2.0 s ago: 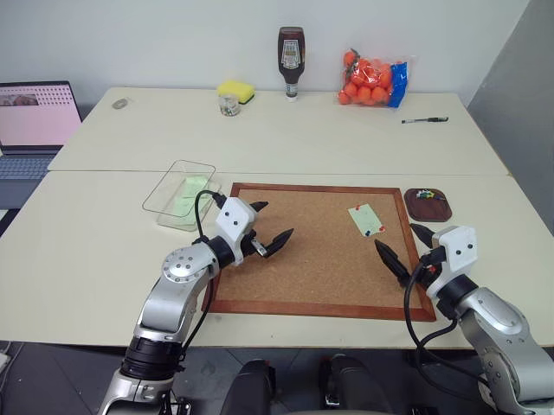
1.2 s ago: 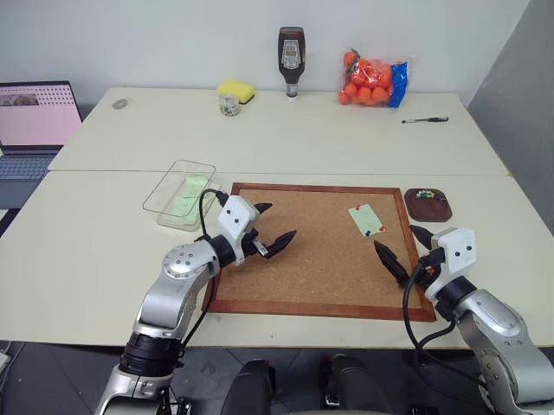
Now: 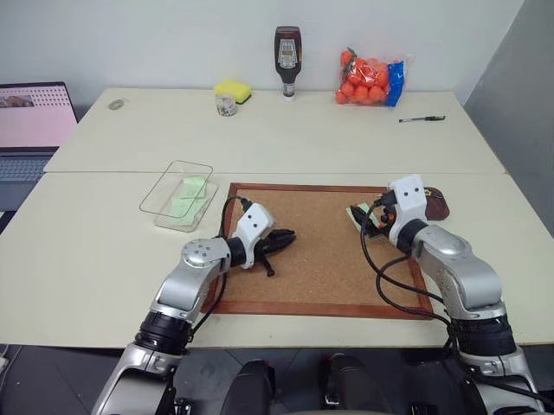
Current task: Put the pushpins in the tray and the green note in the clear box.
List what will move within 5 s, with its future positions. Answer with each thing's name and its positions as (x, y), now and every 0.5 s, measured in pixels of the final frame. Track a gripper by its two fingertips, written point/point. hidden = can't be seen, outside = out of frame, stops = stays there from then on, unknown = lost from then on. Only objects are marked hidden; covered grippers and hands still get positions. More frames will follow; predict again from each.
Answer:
red pushpin: (355, 207) (355, 207) (356, 207) (357, 208) (360, 200) hidden hidden (420, 200) stops
right gripper: (350, 206)/(382, 197) (336, 207)/(364, 197) (345, 206)/(360, 201) (353, 206)/(360, 203) (362, 194)/(366, 192) (390, 180)/(394, 179) (424, 193)/(430, 191) (407, 202)/(422, 196) (388, 219)/(406, 214) (372, 232)/(386, 225) (375, 229)/(382, 225)

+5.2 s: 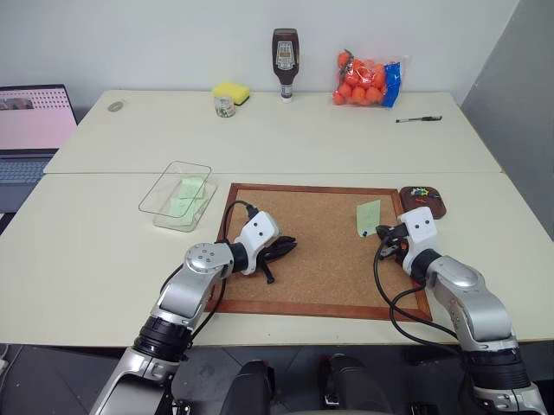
green note: (369, 218) (369, 218) (369, 218) (370, 219) (370, 219) (370, 219) (370, 219) (370, 219) (370, 219) (371, 211) (370, 200)
red pushpin: (380, 230) (395, 220) (414, 208) (428, 198) stops
blue pushpin: (364, 234) (364, 234) (364, 233) (364, 233) (364, 233) (364, 233) (364, 233) (364, 233) (364, 233) (363, 223) (360, 209)
left gripper: (296, 239)/(297, 244) (296, 238)/(297, 244) (295, 238)/(297, 243) (295, 238)/(297, 243) (295, 237)/(297, 243) (295, 237)/(296, 242) (295, 237)/(296, 242) (295, 238)/(297, 243) (295, 237)/(297, 243) (295, 237)/(296, 242) (294, 222)/(299, 231)
right gripper: (376, 228)/(381, 226) (391, 219)/(395, 216) (411, 207)/(415, 205) (425, 200)/(431, 195) (416, 207)/(426, 202) (406, 214)/(421, 209) (384, 224)/(400, 217) (359, 233)/(372, 224) (360, 234)/(368, 227) (361, 223)/(364, 220) (358, 210)/(362, 206)

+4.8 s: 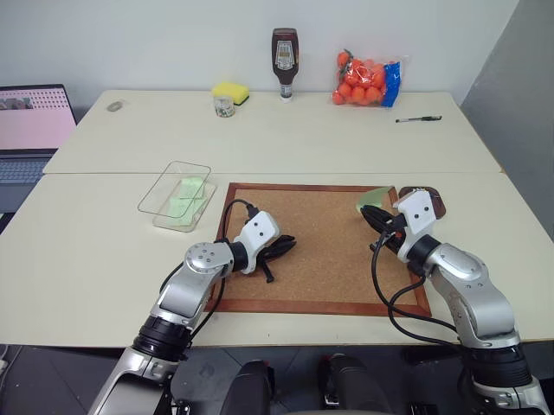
green note: (372, 200) (367, 200) (359, 201) (354, 199) (349, 196) (340, 199) (331, 201) (320, 190) (316, 193) (303, 178) (203, 176)
blue pushpin: (362, 208) (357, 209) (351, 212) (345, 210) (342, 212) hidden hidden hidden hidden hidden hidden
left gripper: (294, 237)/(296, 242) (293, 200)/(303, 214) (325, 185)/(338, 214) (344, 180)/(356, 201) (351, 192)/(355, 194) (343, 192)/(346, 194) (334, 193)/(337, 194) (324, 180)/(327, 182) (320, 182)/(323, 183) (307, 167)/(310, 169) (199, 158)/(203, 159)
right gripper: (360, 209)/(364, 206) (356, 210)/(359, 207) (349, 213)/(352, 209) (344, 212)/(347, 207) (340, 213)/(344, 209) (364, 200)/(368, 197) (387, 188)/(392, 184) (422, 200)/(425, 197) (422, 201)/(426, 198) (407, 192)/(435, 180) (309, 209)/(322, 179)

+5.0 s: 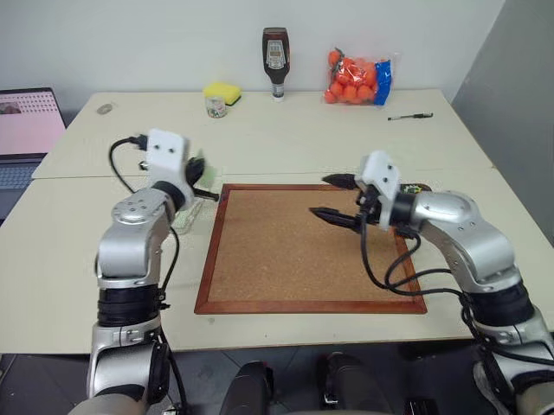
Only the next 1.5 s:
green note: (203, 176) (173, 183) (178, 195) (183, 199)
left gripper: (199, 158)/(203, 159) (159, 169)/(173, 169) (161, 163)/(195, 164) (173, 150)/(217, 151)
right gripper: (309, 209)/(322, 179) (276, 200)/(288, 172) (274, 198)/(287, 169) (275, 192)/(290, 163)

